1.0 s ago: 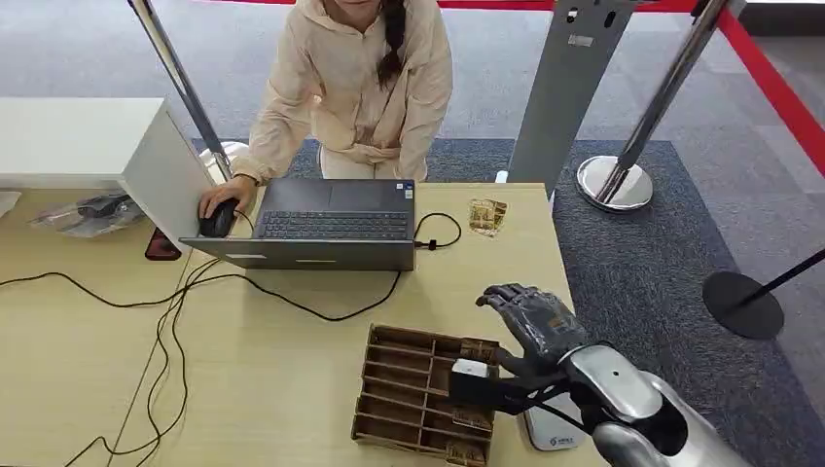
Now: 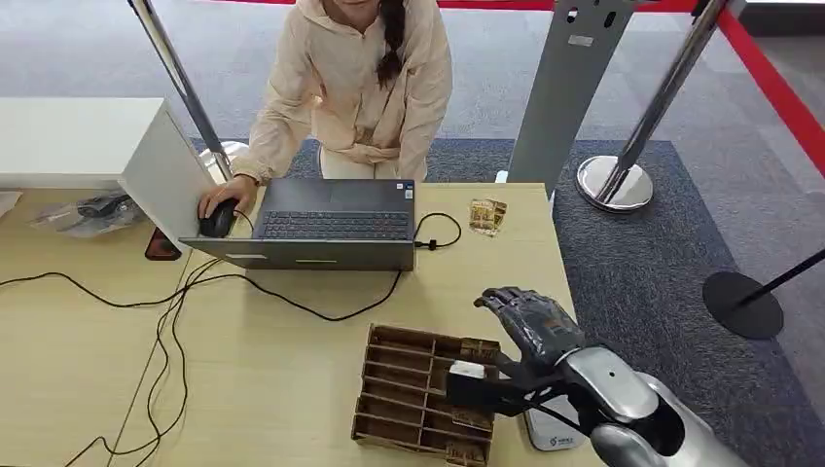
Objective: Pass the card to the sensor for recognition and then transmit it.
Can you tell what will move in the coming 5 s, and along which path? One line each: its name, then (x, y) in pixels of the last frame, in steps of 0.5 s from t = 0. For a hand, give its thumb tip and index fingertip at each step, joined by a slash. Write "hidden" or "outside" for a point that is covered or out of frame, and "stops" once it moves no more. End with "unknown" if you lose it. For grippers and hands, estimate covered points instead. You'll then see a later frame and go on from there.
gold card: (480, 351) (480, 351) (480, 351) (480, 350) (480, 348) (480, 345) (481, 322) (485, 285) (491, 270) (507, 201) (504, 163)
brown wooden divided tray: (427, 395) (427, 395) (427, 395) (428, 396) (434, 402) (440, 402) (444, 393) (446, 386) stops
gold card: (472, 417) (472, 417) (472, 417) (473, 417) (480, 417) (486, 411) (491, 390) (491, 372) stops
gold card: (465, 453) (465, 453) (465, 453) (468, 453) (480, 454) (489, 449) (499, 432) (504, 418) stops
robot hand: (496, 357)/(474, 304) (494, 360)/(473, 308) (492, 362)/(472, 312) (490, 362)/(472, 317) (492, 353)/(480, 329) (493, 345)/(485, 332) (498, 319)/(490, 309) (503, 280)/(495, 271) (507, 259)/(496, 253) (523, 197)/(512, 183) (522, 157)/(508, 143)
human hand on the right: outside outside outside outside outside outside outside outside (401, 175)/(409, 179) (483, 126)/(492, 139) (491, 148)/(483, 168)

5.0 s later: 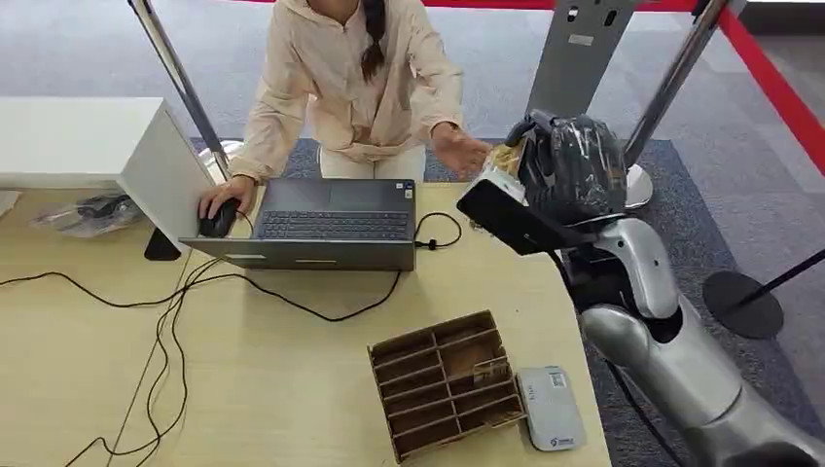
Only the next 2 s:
gold card: (504, 163) (498, 143) hidden hidden (498, 213)
robot hand: (522, 157)/(508, 143) (508, 144)/(496, 130) (492, 156)/(481, 144) (499, 175)/(495, 134) (491, 160)/(513, 45)
human hand on the right: (491, 148)/(483, 168) (495, 134)/(483, 152) (491, 139)/(480, 159) (469, 160)/(460, 173) (489, 197)/(500, 204)

